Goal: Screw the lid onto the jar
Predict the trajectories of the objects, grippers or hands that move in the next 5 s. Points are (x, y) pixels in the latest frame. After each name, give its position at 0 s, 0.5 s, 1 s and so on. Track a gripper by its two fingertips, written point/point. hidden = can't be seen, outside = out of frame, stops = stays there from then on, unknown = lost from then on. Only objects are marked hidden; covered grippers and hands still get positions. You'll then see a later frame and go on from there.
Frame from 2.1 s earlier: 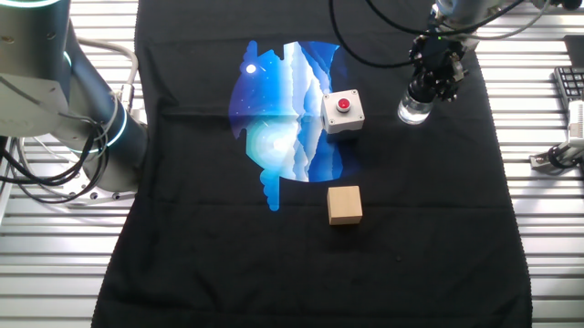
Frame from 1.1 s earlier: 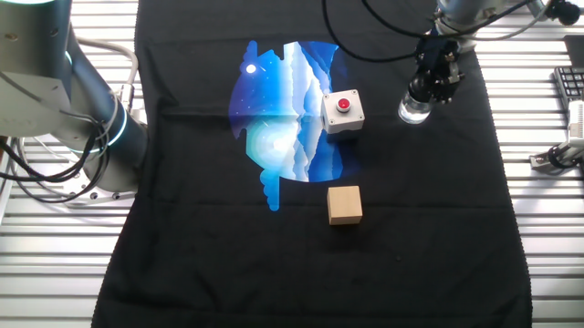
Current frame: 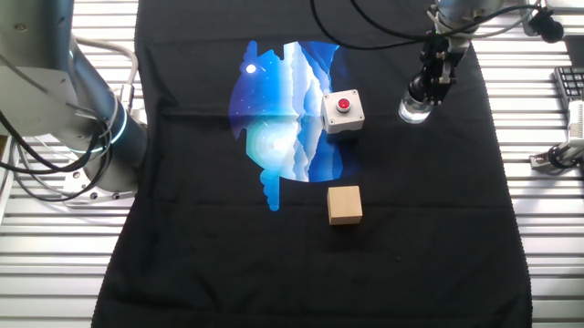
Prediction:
robot gripper: (431, 72)/(433, 89) (431, 72)/(433, 89) (430, 71)/(433, 91) (427, 70)/(435, 94) (425, 68)/(438, 96) (422, 66)/(442, 97) (417, 66)/(449, 95) (413, 66)/(454, 92) (411, 68)/(457, 89) (411, 69)/(457, 89) (416, 71)/(450, 87)

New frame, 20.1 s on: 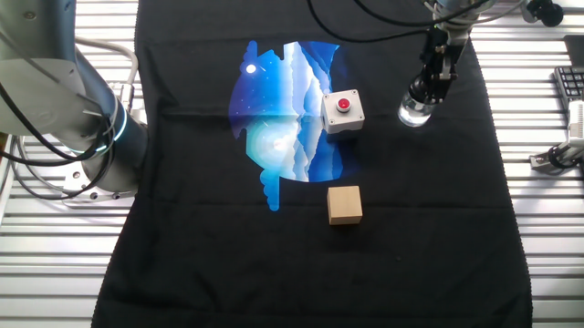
robot gripper: (433, 73)/(433, 89) (433, 73)/(433, 89) (433, 73)/(432, 89) (433, 71)/(431, 88) (433, 70)/(431, 87) (433, 71)/(432, 88) (435, 72)/(434, 89) (435, 72)/(435, 91) (434, 71)/(435, 93) (433, 69)/(436, 97) (433, 67)/(437, 102)

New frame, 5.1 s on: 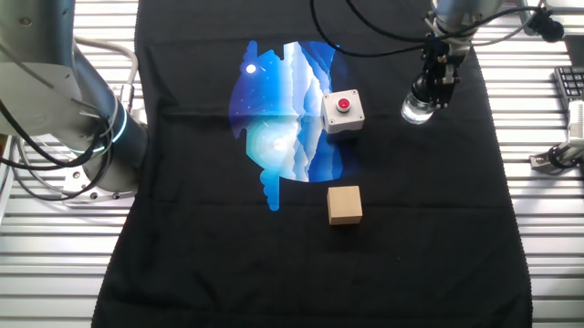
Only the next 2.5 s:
robot gripper: (433, 67)/(437, 103) (431, 66)/(438, 102) (423, 65)/(431, 100) (407, 62)/(415, 95) (391, 60)/(399, 90) (381, 58)/(389, 87)

